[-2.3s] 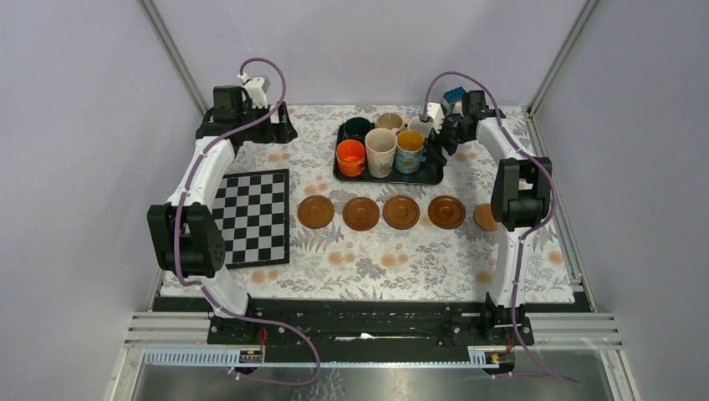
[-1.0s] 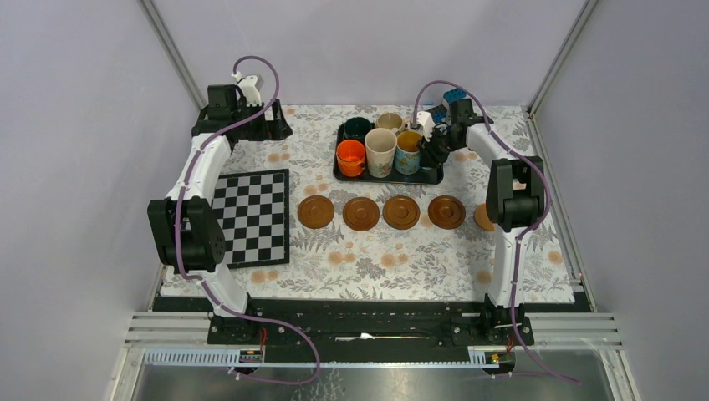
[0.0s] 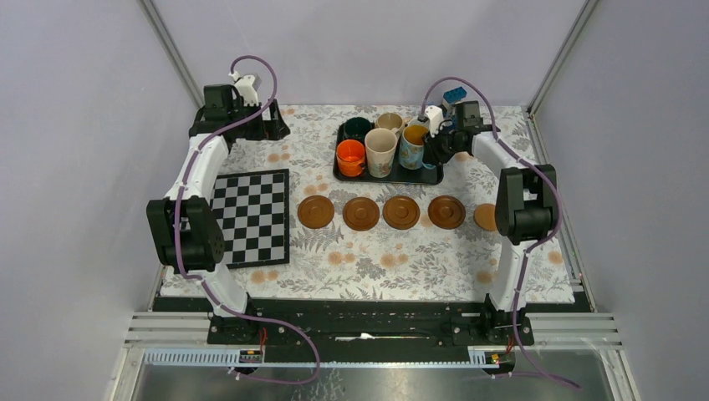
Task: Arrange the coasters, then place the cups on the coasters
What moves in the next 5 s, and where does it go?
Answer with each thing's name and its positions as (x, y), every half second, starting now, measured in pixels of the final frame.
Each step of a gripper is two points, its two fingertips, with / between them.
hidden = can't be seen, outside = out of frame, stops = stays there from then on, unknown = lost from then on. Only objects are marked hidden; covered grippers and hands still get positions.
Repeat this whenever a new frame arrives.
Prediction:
blue mug with yellow inside: (414, 146) (406, 160) (364, 181) (321, 197) (313, 197) stops
robot's left gripper: (263, 130)/(289, 130) (251, 126)/(278, 123) (236, 128)/(264, 123) (222, 131)/(251, 123) (220, 132)/(249, 124) (221, 137)/(249, 128) (221, 137)/(249, 128) (222, 137)/(250, 129) (234, 138)/(260, 134) (242, 139)/(266, 136) (243, 137)/(267, 136)
robot's right gripper: (424, 160)/(427, 157) (431, 167)/(434, 164) (373, 200)/(376, 195) (335, 208)/(339, 204) (326, 205)/(331, 201) (322, 213)/(327, 209) (320, 215)/(326, 210) (312, 219)/(331, 201) (364, 168)/(381, 149) (410, 145)/(419, 124) (408, 142)/(408, 117)

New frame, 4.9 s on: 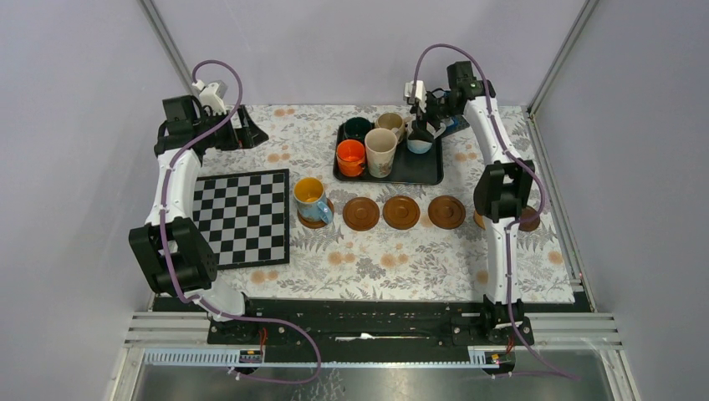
tall cream patterned mug: (381, 152) (381, 152) (381, 152) (381, 152) (381, 155) (382, 156) (381, 157) (384, 154) (382, 156) (365, 182) (363, 189)
robot's right gripper: (408, 139)/(409, 114) (400, 151)/(397, 125) (397, 150)/(393, 124) (396, 153)/(390, 129) (398, 165)/(393, 144) (395, 169)/(395, 153) (395, 167)/(396, 162) (397, 166)/(399, 162) (400, 159)/(403, 156) (377, 196)/(380, 192) (376, 207)/(379, 203)

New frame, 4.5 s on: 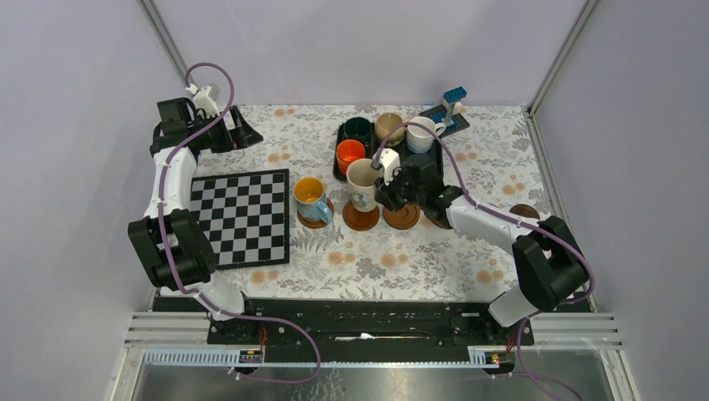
robot's right gripper: (377, 197)/(380, 193) (376, 207)/(379, 204) (373, 208)/(377, 205) (371, 211)/(374, 208) (373, 212)/(376, 209) (370, 214)/(374, 211) (368, 213)/(375, 208) (358, 214)/(379, 193) (355, 146)/(377, 126) (371, 148)/(386, 131) (364, 155)/(373, 136)

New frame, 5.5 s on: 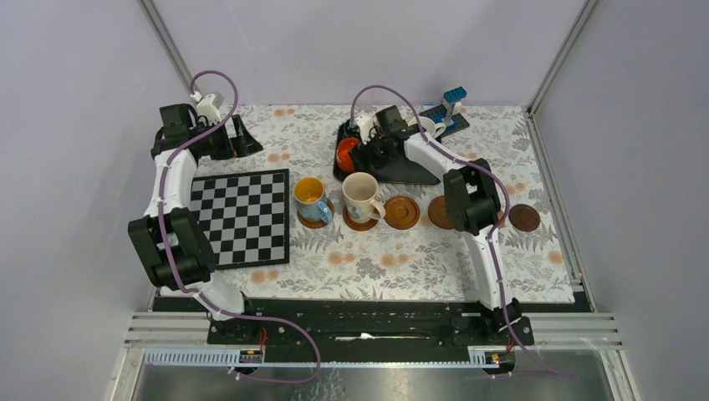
orange mug: (350, 155) (351, 154) (351, 151) (350, 148) (350, 148) (355, 153) (400, 118) (469, 155) (530, 192) (531, 201) (532, 206)
robot's left gripper: (239, 150)/(262, 147) (239, 151)/(262, 147) (239, 151)/(262, 147) (239, 151)/(261, 147) (239, 150)/(261, 146) (238, 149)/(261, 144) (241, 149)/(263, 145) (261, 148)/(284, 148) (268, 148)/(290, 147) (271, 161)/(293, 158) (271, 159)/(292, 156)
robot's right gripper: (357, 178)/(372, 162) (357, 172)/(374, 159) (361, 163)/(371, 154) (359, 158)/(365, 150) (362, 160)/(364, 158) (367, 165)/(369, 162) (406, 134)/(409, 132) (499, 174)/(503, 173) (531, 210)/(535, 209) (535, 218)/(539, 217) (536, 224)/(540, 223)

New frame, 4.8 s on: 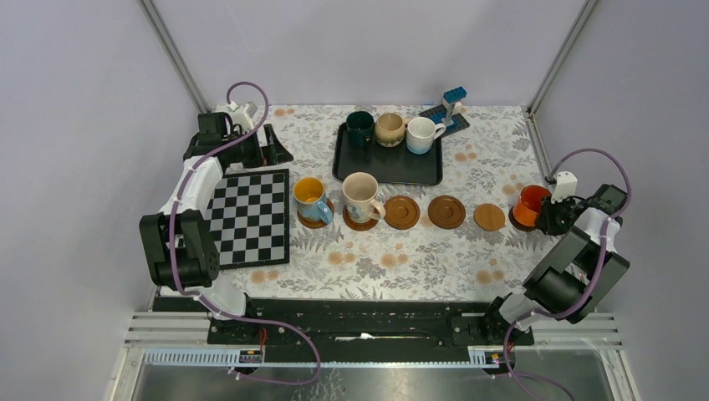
robot's right gripper: (537, 222)/(541, 221) (536, 223)/(540, 222) (532, 228)/(541, 225) (531, 217)/(559, 207) (494, 151)/(516, 133) (456, 145)/(465, 122) (446, 140)/(451, 116) (432, 147)/(435, 124) (432, 156)/(434, 140) (428, 149)/(432, 138) (428, 147)/(432, 138)

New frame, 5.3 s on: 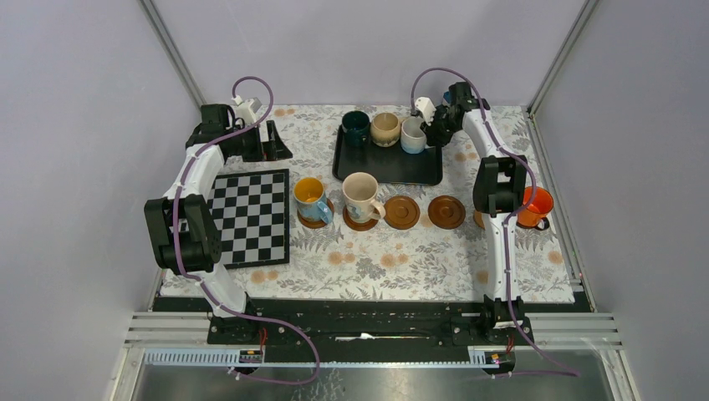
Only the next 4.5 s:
white and pale blue mug: (415, 135) (436, 131) (459, 126) (489, 140) (486, 188) (488, 201) (492, 206) stops
robot's right gripper: (428, 145)/(429, 142) (429, 148)/(431, 145) (443, 147)/(446, 145) (498, 155)/(502, 153) (494, 204)/(498, 203) (496, 219)/(500, 217) (500, 224)/(504, 222) (503, 224)/(507, 223) (502, 225)/(506, 223) (496, 230)/(512, 223)

